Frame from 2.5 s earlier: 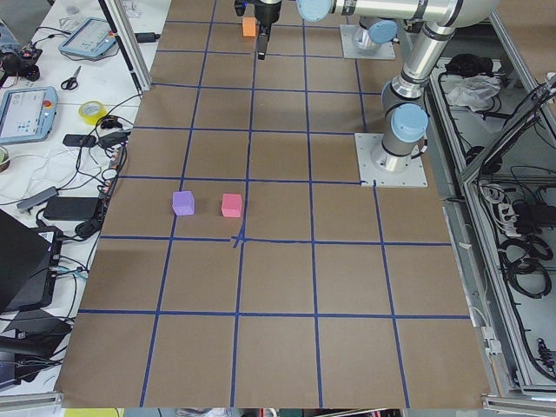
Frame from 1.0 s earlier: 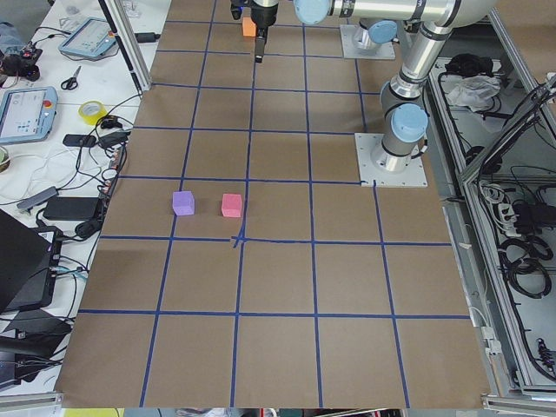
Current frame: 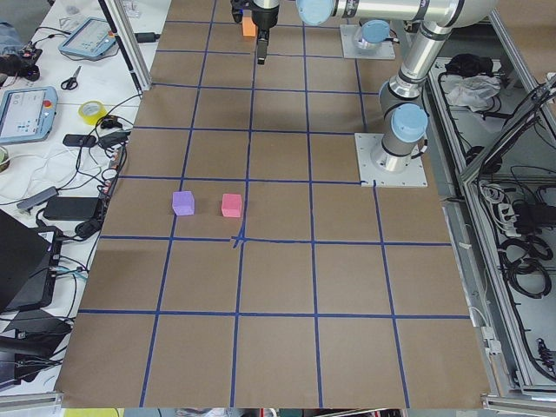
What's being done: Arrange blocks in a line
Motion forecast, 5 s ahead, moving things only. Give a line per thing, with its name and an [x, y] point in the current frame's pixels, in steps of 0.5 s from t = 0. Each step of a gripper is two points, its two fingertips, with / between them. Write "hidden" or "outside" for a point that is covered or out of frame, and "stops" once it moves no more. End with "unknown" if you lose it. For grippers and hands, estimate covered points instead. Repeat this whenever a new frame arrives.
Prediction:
orange block: [249, 27] [249, 27] [249, 27] [249, 27] [245, 24] [240, 22] [234, 25] [224, 44] [215, 63] [212, 76] [212, 87]
robot's right gripper: outside outside [252, 13]/[252, 3] [249, 27]/[251, 17] [250, 32]/[252, 23] [248, 28]/[248, 22] [235, 26]/[236, 19] [225, 43]/[226, 35] [215, 68]/[217, 60] [212, 87]/[215, 79] [213, 93]/[216, 85]

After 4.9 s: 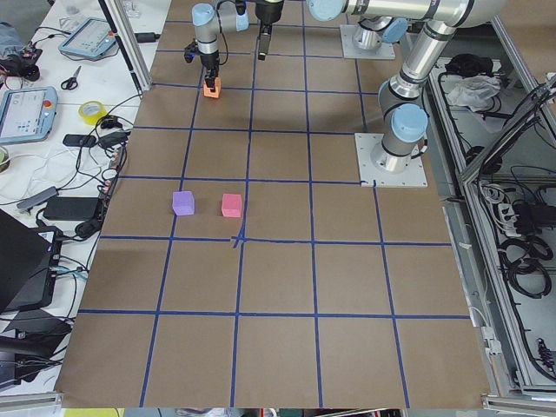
orange block: [212, 87] [213, 88] [213, 89] [213, 89] [213, 89] [213, 89] [213, 89] [213, 90] [211, 97] [205, 111] [205, 137]
robot's left gripper: [261, 60]/[262, 41] [261, 62]/[263, 43] [256, 60]/[258, 41] [238, 61]/[240, 41] [224, 67]/[227, 49] [216, 77]/[218, 61] [212, 90]/[214, 76] [210, 97]/[212, 84] [209, 96]/[211, 88] [199, 110]/[200, 102] [204, 141]/[203, 131]
robot's right gripper: [213, 92]/[216, 84] [214, 93]/[217, 84] [211, 83]/[216, 70] [214, 38]/[217, 26] outside outside outside outside outside stops

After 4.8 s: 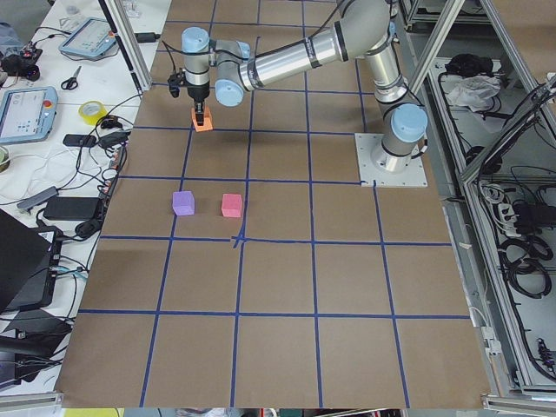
orange block: [202, 119] [209, 158] [207, 180] [204, 200] [207, 201] stops
robot's left gripper: [200, 125]/[200, 115] [209, 166]/[208, 155] [209, 197]/[208, 185] [202, 207]/[202, 194] [203, 209]/[204, 196] [204, 209]/[205, 197] [205, 212]/[207, 194] [206, 205]/[209, 184] [216, 145]/[218, 125] [235, 81]/[235, 64] [250, 49]/[250, 33]

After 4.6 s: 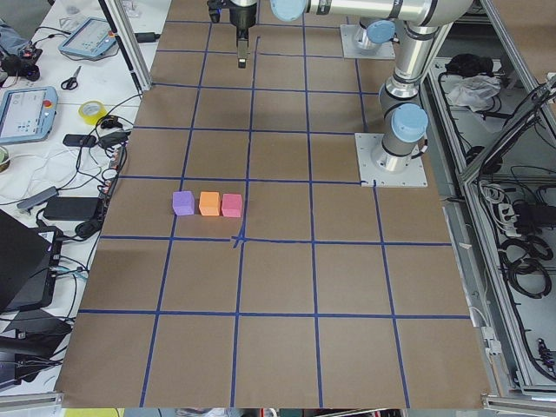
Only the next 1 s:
robot's left gripper: [241, 69]/[241, 52] [252, 47]/[252, 31] [260, 48]/[258, 32]

